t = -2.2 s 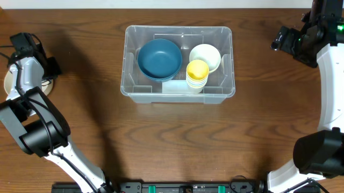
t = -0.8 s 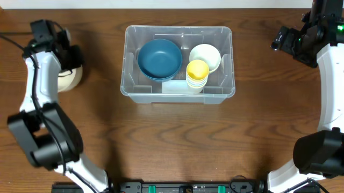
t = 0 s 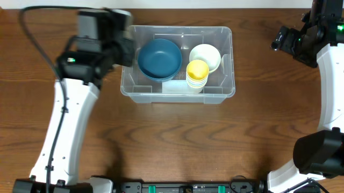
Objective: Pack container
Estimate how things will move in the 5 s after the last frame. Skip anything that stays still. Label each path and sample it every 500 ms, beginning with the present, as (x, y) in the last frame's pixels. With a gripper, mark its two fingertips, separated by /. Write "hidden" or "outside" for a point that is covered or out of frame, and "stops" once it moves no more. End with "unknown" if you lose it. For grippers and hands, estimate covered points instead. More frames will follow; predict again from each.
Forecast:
beige bowl: (103, 42) (134, 38) (149, 42) (158, 54) (160, 57) stops
robot's left gripper: (131, 43)/(131, 43) (160, 51)/(160, 51) (170, 53)/(170, 54) (167, 51)/(176, 58) (143, 45)/(163, 55) (113, 60)/(144, 75) (81, 101)/(117, 111) (59, 100)/(101, 102) (95, 96)/(127, 103) (102, 105)/(130, 110) (101, 106)/(129, 110)

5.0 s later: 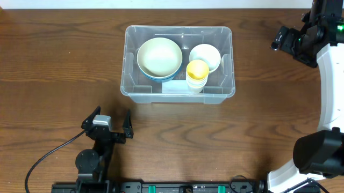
robot's right gripper: (275, 44)/(301, 57) (275, 44)/(301, 57) (273, 44)/(300, 56) (245, 58)/(277, 62) (243, 86)/(271, 87) (245, 102)/(275, 96) (246, 106)/(275, 101) (240, 110)/(268, 106) stops

